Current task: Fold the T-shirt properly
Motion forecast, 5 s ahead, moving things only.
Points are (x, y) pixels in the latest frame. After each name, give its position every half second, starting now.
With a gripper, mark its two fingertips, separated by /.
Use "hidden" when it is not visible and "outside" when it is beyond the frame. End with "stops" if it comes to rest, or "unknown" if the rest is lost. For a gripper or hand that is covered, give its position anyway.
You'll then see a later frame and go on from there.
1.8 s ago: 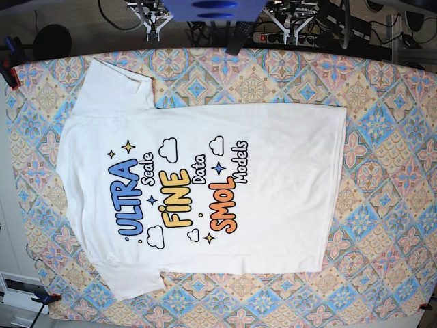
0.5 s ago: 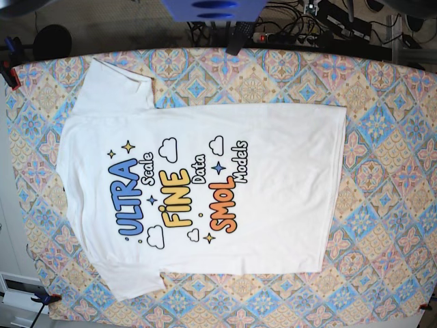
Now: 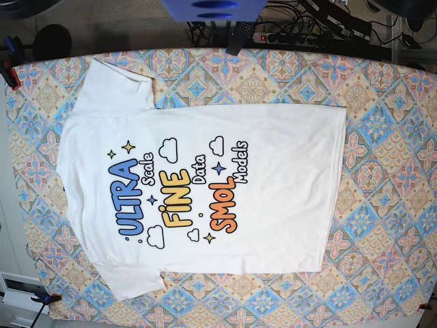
white printed T-shirt: (193, 186) (193, 186) (193, 186) (193, 186) (193, 186) (193, 186) (193, 185) (193, 185) (193, 185) (194, 185) (197, 167)
robot's left gripper: outside (349, 41)/(347, 41) (353, 92)/(344, 93) (338, 100)/(325, 107) (331, 104)/(319, 113) (321, 114)/(320, 116) (321, 110)/(320, 110) (321, 109)/(320, 110) (321, 109)/(320, 110) (321, 108)/(320, 108) (326, 94)/(325, 95)
robot's right gripper: outside (72, 17)/(72, 17) (99, 41)/(98, 41) (109, 59)/(109, 59) (103, 62)/(102, 62) (104, 75)/(101, 74) (91, 72)/(89, 71) (97, 81)/(88, 73) (103, 71)/(94, 63) (113, 71)/(105, 65) (98, 57)/(98, 56)

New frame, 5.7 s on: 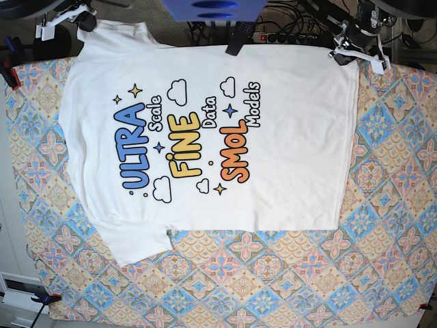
white printed T-shirt: (201, 137) (202, 142) (203, 156) (203, 160) (203, 163) (203, 163) (203, 163) (203, 163) (202, 160) (199, 136) (197, 119)
robot's left gripper: (336, 59)/(336, 60) (339, 92)/(339, 93) (337, 134)/(337, 134) (335, 148)/(334, 148) (343, 141)/(330, 153) (348, 110)/(333, 124) (344, 119)/(333, 130) (331, 124)/(331, 125) (331, 124)/(331, 125) (334, 94)/(334, 95) (332, 74)/(331, 75)
robot's right gripper: (98, 22)/(97, 22) (92, 64)/(92, 64) (96, 120)/(95, 120) (107, 148)/(106, 148) (105, 141)/(95, 136) (88, 107)/(76, 103) (94, 95)/(84, 90) (92, 101)/(84, 93) (95, 107)/(93, 105) (86, 75)/(85, 74) (85, 59)/(84, 59)

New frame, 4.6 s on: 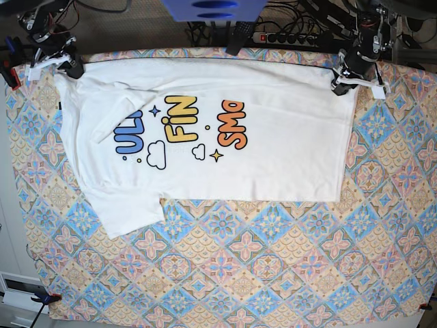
white printed T-shirt: (199, 130) (197, 116) (194, 115) stops
robot's left gripper: (334, 88)/(334, 88) (332, 74)/(331, 75) (335, 71)/(324, 80) (383, 87)/(371, 98) (371, 156)/(358, 167) (340, 166)/(324, 174) (316, 172)/(308, 175) (316, 166)/(315, 167) (321, 159)/(320, 159) (323, 157)/(322, 158) (324, 155)/(323, 155)
robot's right gripper: (86, 67)/(86, 67) (83, 56)/(82, 56) (71, 53)/(63, 46) (57, 45)/(51, 37) (59, 96)/(48, 92) (62, 115)/(49, 112) (68, 123)/(54, 121) (72, 165)/(59, 164) (89, 178)/(77, 178) (88, 167)/(75, 166) (81, 165)/(80, 165)

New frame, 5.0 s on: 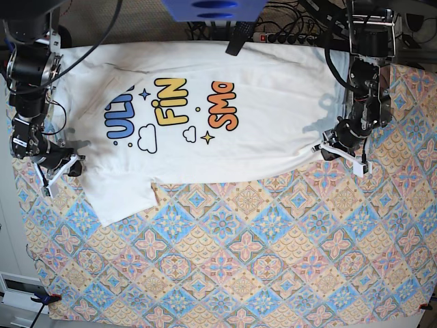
white printed T-shirt: (191, 113) (194, 114) (196, 114) (196, 113) (197, 113) (197, 113) (196, 112) (194, 107) (194, 97) stops
robot's left gripper: (323, 155)/(322, 155) (333, 170)/(332, 170) (341, 157)/(340, 157) (338, 156)/(337, 156) (339, 155)/(338, 155) (339, 156)/(338, 156) (339, 160)/(338, 160) (339, 157)/(338, 157) (339, 116)/(337, 116) (321, 104)/(320, 104) (337, 115)/(336, 115)
robot's right gripper: (81, 165)/(80, 165) (64, 175)/(63, 175) (30, 143)/(30, 143) (71, 173)/(58, 177) (91, 169)/(79, 172) (91, 164)/(85, 166) (73, 177)/(73, 177) (42, 136)/(41, 136) (45, 107)/(45, 108) (52, 128)/(45, 131) (69, 139)/(58, 144)

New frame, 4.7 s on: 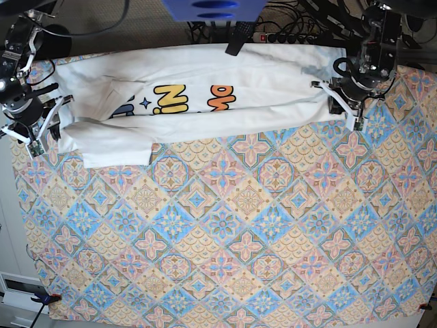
white printed T-shirt: (193, 95) (195, 92) (196, 91) (196, 91) (196, 91) (196, 88) (195, 85) (196, 83) (196, 80) stops
robot's left gripper: (330, 109)/(328, 109) (346, 109)/(344, 108) (334, 99)/(333, 99) (334, 99)/(333, 99) (334, 104)/(332, 103) (334, 104)/(333, 103) (334, 105)/(333, 104) (334, 108)/(333, 108) (354, 113)/(338, 109) (359, 102)/(342, 100) (353, 97)/(327, 92)
robot's right gripper: (56, 129)/(45, 134) (81, 154)/(70, 160) (114, 155)/(102, 162) (107, 155)/(96, 161) (108, 154)/(93, 160) (103, 152)/(102, 153) (54, 114)/(52, 115) (62, 81)/(61, 82) (65, 89)/(51, 96) (84, 90)/(71, 98) (88, 89)/(74, 98)

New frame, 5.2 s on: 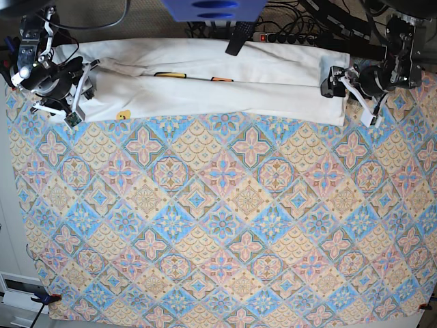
white printed T-shirt: (196, 79) (195, 79) (238, 90) (241, 92) (235, 91) (229, 90) (228, 91) (229, 91) (229, 91) (229, 91) (199, 98)
robot's left gripper: (345, 91)/(319, 86) (315, 88)/(311, 88) (369, 127)/(367, 128) (368, 130)/(365, 130) (320, 117)/(317, 117) (289, 106)/(284, 105) (313, 122)/(299, 117) (328, 120)/(314, 116) stops
robot's right gripper: (87, 89)/(75, 97) (87, 90)/(75, 98) (88, 90)/(75, 98) (87, 90)/(75, 98) (86, 90)/(74, 98) (86, 91)/(74, 99) (101, 84)/(88, 91) (121, 75)/(101, 85) (135, 72)/(117, 78) (158, 72)/(143, 76) (114, 99)/(111, 99)

